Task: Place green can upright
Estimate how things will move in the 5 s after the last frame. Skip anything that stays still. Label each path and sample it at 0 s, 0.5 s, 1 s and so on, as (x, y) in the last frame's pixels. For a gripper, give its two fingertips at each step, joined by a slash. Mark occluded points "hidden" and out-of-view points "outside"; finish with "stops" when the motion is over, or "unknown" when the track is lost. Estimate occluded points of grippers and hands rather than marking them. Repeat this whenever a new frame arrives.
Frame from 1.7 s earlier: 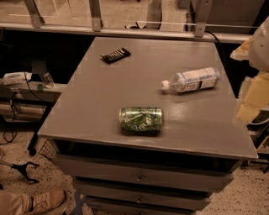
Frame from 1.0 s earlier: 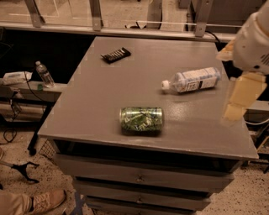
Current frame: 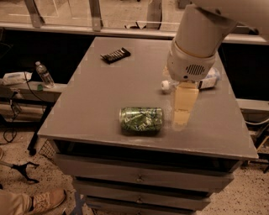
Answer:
green can: (141, 119) (141, 119) (141, 119) (141, 119) (141, 119) (142, 118) (143, 116) (143, 115) (144, 107) (146, 99) (145, 95)
robot gripper: (178, 129)/(164, 72) (165, 129)/(156, 75) (153, 131)/(148, 79) (141, 134)/(140, 84) (134, 136)/(136, 89) (131, 135)/(133, 95) (130, 130)/(133, 105) (129, 128)/(132, 104) (130, 120)/(132, 95) (131, 111)/(130, 85) (131, 106)/(128, 79)

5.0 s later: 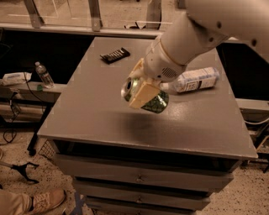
green can: (145, 95) (144, 92) (143, 90) (141, 88) (140, 89) (138, 92) (136, 95) (136, 97) stops
robot gripper: (131, 106)/(128, 79) (129, 102)/(128, 75) (126, 97)/(129, 70) (125, 92)/(131, 67) (124, 91)/(133, 68) (123, 93)/(133, 71) (122, 97)/(132, 74) (121, 98)/(131, 76) stops

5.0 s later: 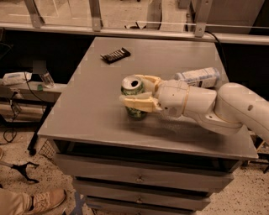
green can: (134, 97) (138, 97) (138, 98) (136, 98) (135, 98) (135, 99) (137, 98) (140, 98) (143, 97) stops
robot gripper: (119, 98)/(130, 77) (118, 109)/(136, 71) (117, 107)/(133, 72) (116, 102)/(128, 75) (115, 102)/(127, 74) (113, 103)/(126, 75) (116, 100)/(127, 76) (120, 96)/(131, 76) (124, 94)/(136, 76) stops

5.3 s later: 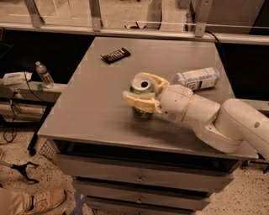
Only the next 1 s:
robot gripper: (123, 93)/(135, 76) (121, 100)/(142, 71) (120, 114)/(154, 64)

